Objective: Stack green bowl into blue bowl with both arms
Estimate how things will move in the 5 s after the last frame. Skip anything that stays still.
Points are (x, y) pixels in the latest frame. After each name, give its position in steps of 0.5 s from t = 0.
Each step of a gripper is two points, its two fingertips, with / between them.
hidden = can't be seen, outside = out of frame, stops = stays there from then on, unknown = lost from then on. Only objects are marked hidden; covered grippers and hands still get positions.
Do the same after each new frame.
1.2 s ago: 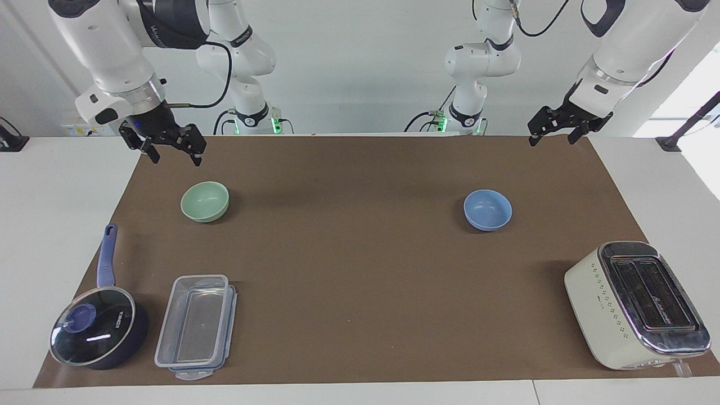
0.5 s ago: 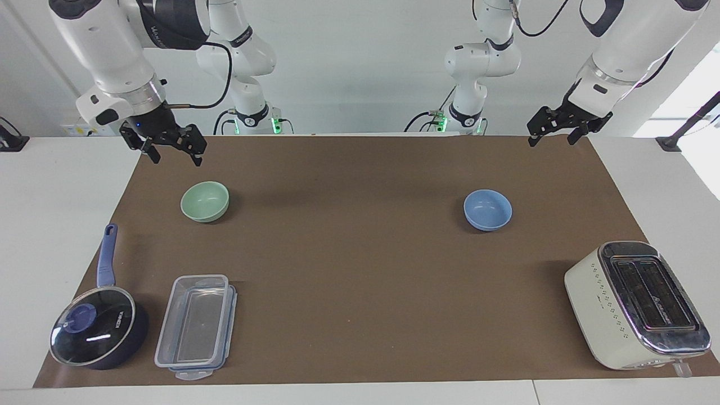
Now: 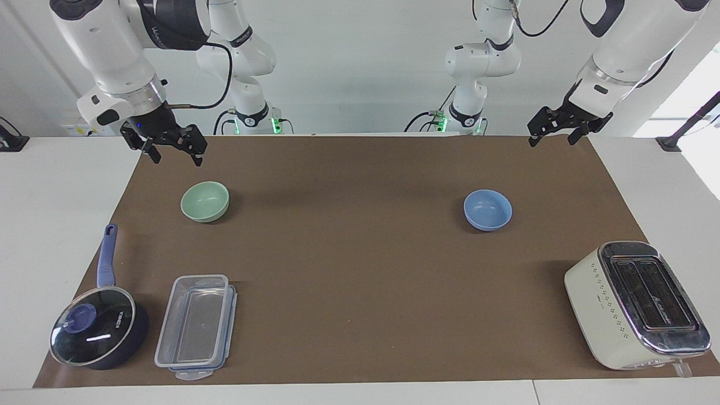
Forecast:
green bowl: (205, 201) (205, 201) (205, 201) (205, 201) (205, 201) (205, 201) (205, 202) (207, 202) (208, 201) (246, 191) (303, 188)
blue bowl: (487, 209) (487, 209) (487, 209) (487, 209) (486, 208) (485, 207) (420, 205) (351, 199) stops
robot's left gripper: (534, 143)/(570, 141) (522, 172)/(556, 170) (505, 197)/(536, 197) (497, 204)/(523, 204) (503, 208)/(509, 208) (507, 208)/(508, 209) (438, 202)/(439, 202) (368, 196)/(369, 196) (365, 202)/(375, 200) (430, 189)/(461, 184) (529, 157)/(563, 156)
robot's right gripper: (159, 160)/(198, 163) (159, 160)/(198, 163) (153, 163)/(191, 165) (158, 171)/(192, 173) (165, 186)/(196, 189) (168, 198)/(197, 202) (179, 200)/(197, 202) (188, 201)/(189, 201) (183, 199)/(184, 199) (222, 190)/(223, 190) (283, 190)/(285, 190)

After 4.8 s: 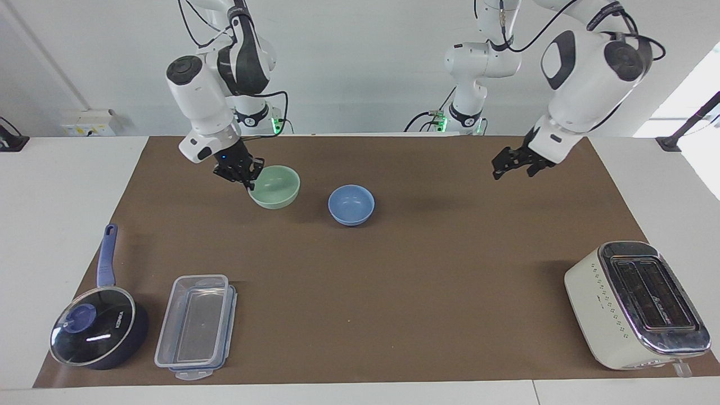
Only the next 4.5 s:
green bowl: (273, 187) (332, 190) (346, 196) (351, 200) stops
robot's left gripper: (501, 175)/(532, 173) (530, 144)/(565, 143) (530, 148)/(566, 147) (533, 150)/(569, 150) stops
robot's right gripper: (251, 189)/(253, 188) (308, 194)/(309, 194) (326, 200)/(327, 200) (324, 201)/(328, 200) (305, 197)/(332, 193) (231, 189)/(263, 188) (188, 183)/(221, 186) (172, 171)/(209, 174) (162, 159)/(201, 163) (164, 158)/(203, 162)

